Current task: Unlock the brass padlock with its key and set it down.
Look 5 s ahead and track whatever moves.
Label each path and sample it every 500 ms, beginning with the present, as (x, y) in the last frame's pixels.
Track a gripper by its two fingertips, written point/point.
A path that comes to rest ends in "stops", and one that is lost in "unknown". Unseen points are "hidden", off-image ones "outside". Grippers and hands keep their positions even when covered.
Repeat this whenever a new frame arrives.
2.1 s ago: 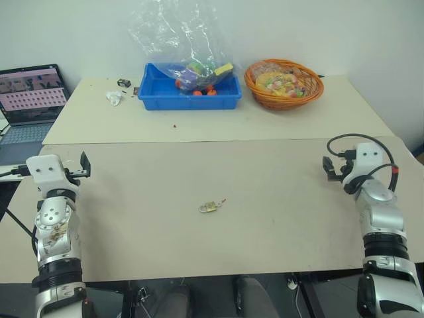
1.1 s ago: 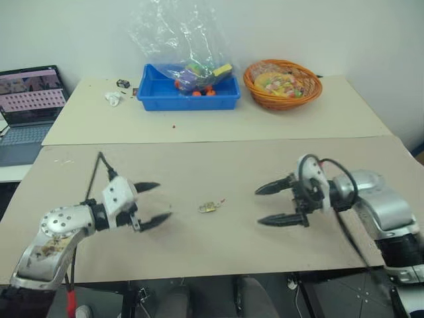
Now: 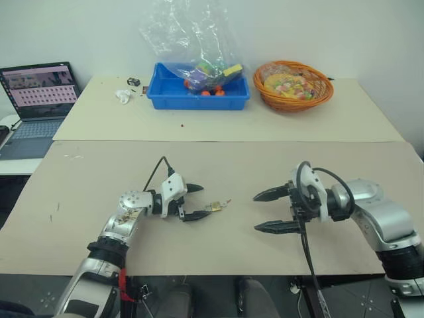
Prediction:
brass padlock: (214, 207) (216, 207) (218, 205) (216, 199) (211, 191) (206, 183) (205, 182) (205, 182) (202, 179) (200, 177) (204, 180)
small silver key: (224, 205) (226, 205) (228, 204) (225, 197) (221, 188) (217, 179) (216, 178) (216, 178) (213, 176) (211, 174) (215, 176)
left gripper: (204, 188)/(211, 212) (215, 192)/(221, 217) (219, 197)/(222, 211) (218, 195)/(220, 202) (213, 186)/(215, 195) (208, 177)/(210, 188) (207, 176)/(209, 186) (207, 176)/(209, 186) (204, 173)/(206, 184) (202, 171)/(204, 182) (206, 174)/(208, 185)
right gripper: (254, 227)/(253, 199) (253, 223)/(254, 195) (252, 221)/(254, 194) (245, 212)/(248, 189) (233, 198)/(238, 182) (221, 184)/(228, 174) (217, 181)/(223, 175) (217, 180)/(221, 178) (212, 178)/(216, 176) (208, 177)/(212, 175) (213, 183)/(217, 180)

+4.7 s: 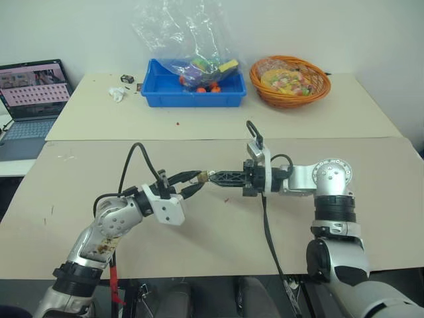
small silver key: (211, 174) (218, 178) (218, 178) (218, 178) (218, 178) (217, 178) (216, 178) (215, 181) stops
left gripper: (202, 172)/(204, 183) (208, 175)/(211, 186) stops
right gripper: (209, 178)/(213, 175) (216, 186)/(221, 184) (223, 183)/(227, 182) (220, 180)/(224, 180) (217, 177)/(221, 179) (216, 177)/(219, 178) (216, 177)/(218, 178) (214, 179)/(217, 180) (210, 176)/(215, 180) (209, 173)/(217, 178) (208, 179)/(215, 181)

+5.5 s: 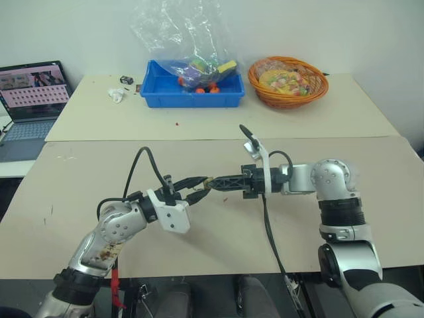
brass padlock: (205, 184) (204, 182) (204, 180) (204, 179) (211, 177) (216, 180) (214, 184) (211, 184) (212, 183) (213, 182) (212, 185)
small silver key: (216, 182) (215, 181) (214, 180) (215, 179) (222, 178) (228, 181) (226, 184) stops
left gripper: (208, 177)/(211, 189) (206, 176)/(209, 188) (205, 175)/(208, 187) (207, 173)/(212, 193) (205, 172)/(211, 193) (204, 180)/(208, 191) (207, 190)/(209, 192) stops
right gripper: (207, 184)/(213, 183) (206, 184)/(212, 182) (206, 183)/(211, 181) (205, 182)/(211, 180) (212, 181)/(217, 179) (217, 184)/(222, 182) (216, 188)/(220, 186) stops

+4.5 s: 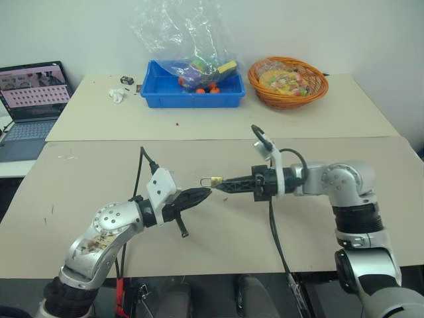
brass padlock: (213, 182) (212, 185) (215, 185) (217, 191) (220, 195) (215, 188) (218, 188) (219, 197) (225, 202) (236, 204) (238, 209)
small silver key: (225, 183) (225, 186) (227, 186) (228, 193) (231, 197) (226, 192) (229, 192) (231, 200) (236, 204) (246, 206) (248, 210)
left gripper: (210, 189)/(212, 191) (210, 189)/(212, 192) (210, 189)/(212, 192) (210, 189)/(212, 192) (211, 191)/(213, 195) (211, 191)/(213, 193) (211, 189)/(213, 192) (212, 188)/(214, 191) (209, 189)/(211, 192) (204, 191)/(206, 193) (203, 194)/(205, 197)
right gripper: (215, 187)/(220, 184) (215, 190)/(219, 188) (217, 189)/(221, 187) (218, 197)/(223, 193) (222, 201)/(226, 198) (217, 196)/(221, 193) (220, 196)/(224, 193) (222, 205)/(226, 201) (228, 208)/(231, 205) (238, 210)/(241, 207) (241, 214)/(244, 211)

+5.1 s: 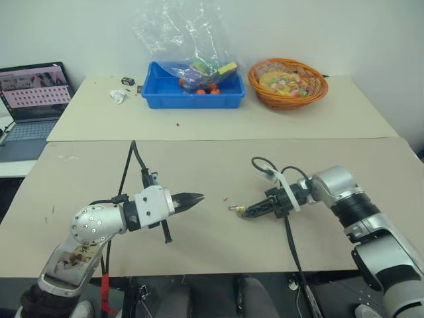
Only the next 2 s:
right gripper: (241, 215)/(244, 212) (240, 212)/(244, 213) (258, 191)/(265, 190) (258, 198)/(266, 187) (261, 205)/(266, 193)

